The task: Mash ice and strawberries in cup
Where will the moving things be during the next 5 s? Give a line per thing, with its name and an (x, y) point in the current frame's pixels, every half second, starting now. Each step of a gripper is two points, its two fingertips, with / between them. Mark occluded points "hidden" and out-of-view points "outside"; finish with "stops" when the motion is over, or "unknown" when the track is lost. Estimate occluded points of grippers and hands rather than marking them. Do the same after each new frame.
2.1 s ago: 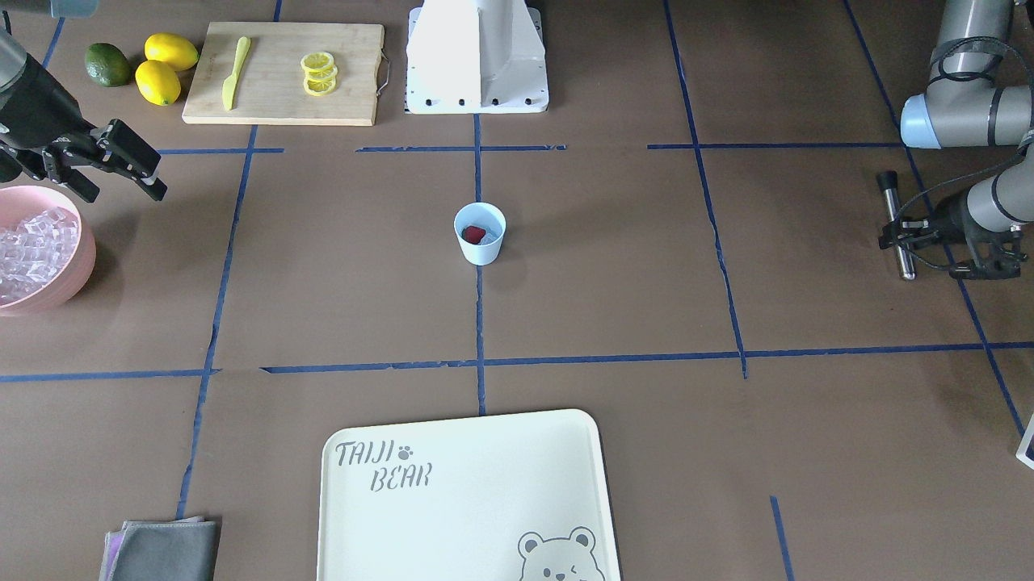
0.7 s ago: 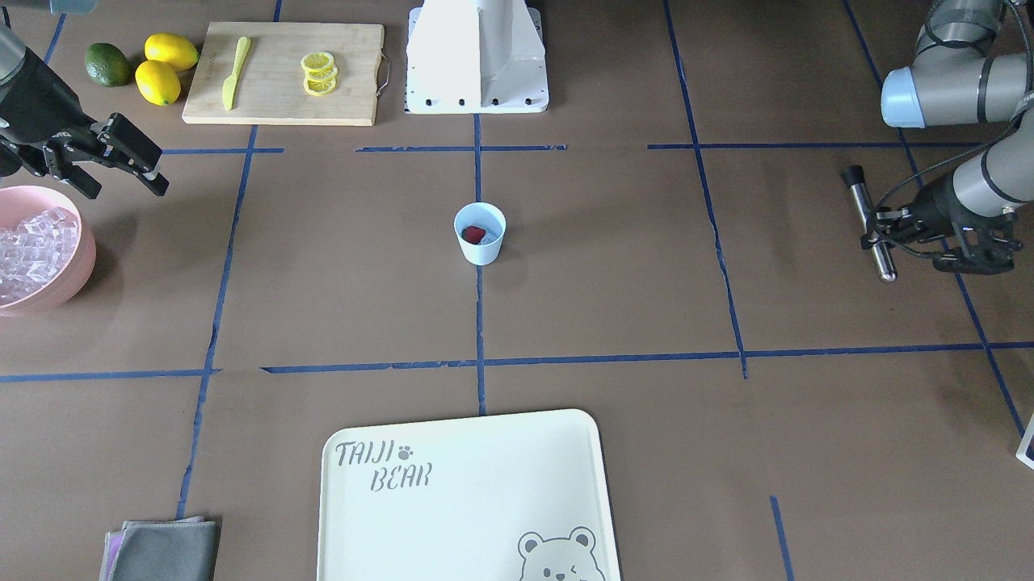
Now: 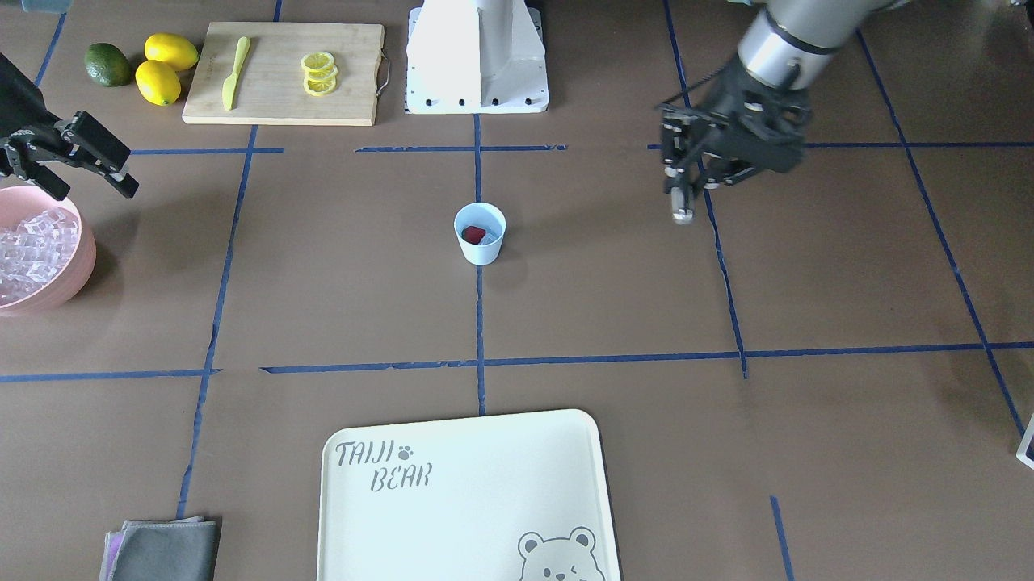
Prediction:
metal muddler with black tip: (679, 182) (605, 180) (532, 178) (472, 174) (473, 183) (475, 193) (475, 200) (477, 194) (482, 160) (566, 174) (700, 219)
robot's left gripper: (689, 199)/(669, 193) (525, 196)/(505, 185) (484, 200)/(464, 188) (474, 178)/(455, 168) (473, 187)/(454, 177) (474, 195)/(456, 186) (476, 206)/(458, 197) (475, 204)/(457, 195) (472, 162)/(452, 153) (529, 179)/(507, 173) (680, 263)/(658, 257)
robot's right gripper: (132, 192)/(68, 195) (75, 193)/(7, 198) (64, 197)/outside (63, 198)/outside (63, 198)/outside (63, 197)/outside (62, 198)/outside (63, 198)/outside (62, 199)/outside (29, 197)/outside outside

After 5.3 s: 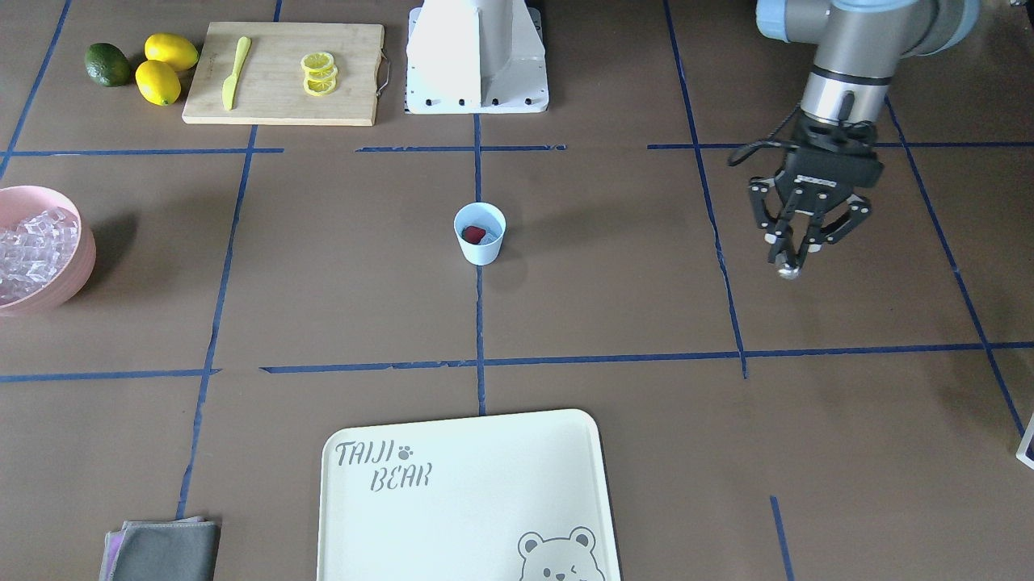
metal muddler with black tip: (785, 247) (854, 213) (903, 193) (909, 202) (905, 217) (892, 222) (886, 225) stops
robot's left gripper: (799, 268)/(777, 263) (894, 226)/(874, 226) (917, 211)/(899, 212) (920, 222)/(904, 224) (917, 236)/(901, 238) (903, 242)/(887, 243) (893, 242)/(877, 244) (898, 244)/(869, 246) (909, 227)/(857, 228) (984, 162)/(927, 156) outside/(1029, 118)

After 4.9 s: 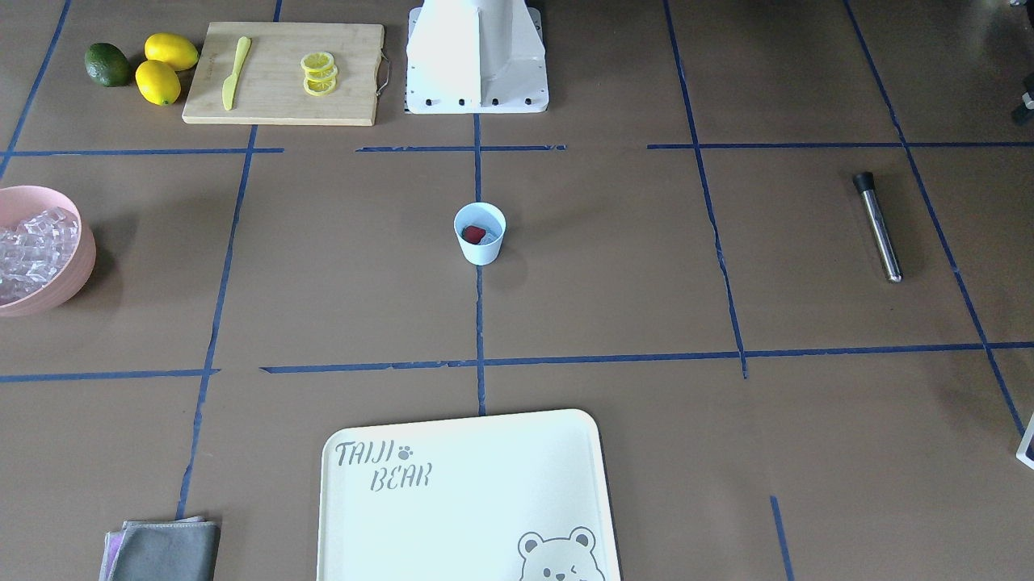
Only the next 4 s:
robot's left gripper: outside/(1014, 122) outside outside outside outside outside outside stops

